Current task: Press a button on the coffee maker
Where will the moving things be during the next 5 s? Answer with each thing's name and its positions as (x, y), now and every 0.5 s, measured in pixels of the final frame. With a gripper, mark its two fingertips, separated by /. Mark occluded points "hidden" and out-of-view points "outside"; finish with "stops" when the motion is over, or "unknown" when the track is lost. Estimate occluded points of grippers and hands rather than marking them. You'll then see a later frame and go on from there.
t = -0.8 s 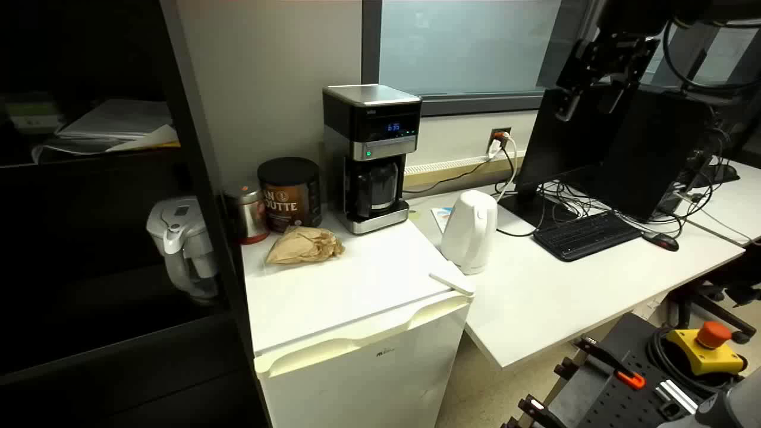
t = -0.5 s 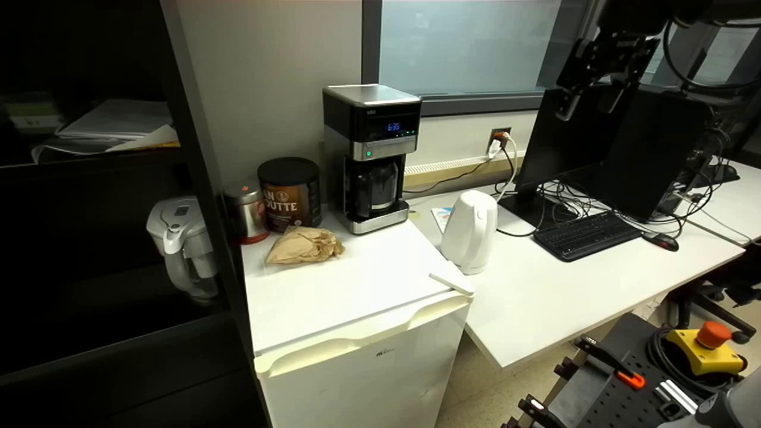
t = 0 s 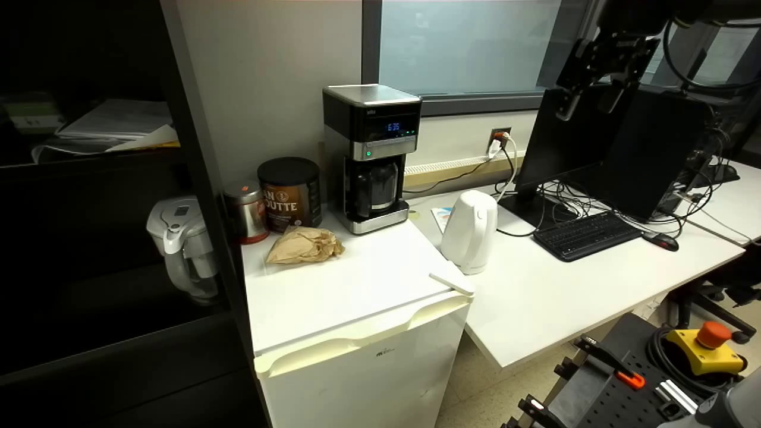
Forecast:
gripper: (603, 109)/(564, 117) (570, 119)/(533, 129) (518, 129)/(485, 143) (485, 143)/(465, 153) (456, 147)/(454, 147) (436, 148)/(435, 148) (418, 144)/(417, 144) (410, 141)/(409, 141) (410, 141)/(409, 141) (412, 137)/(412, 137) (426, 140)/(426, 140)

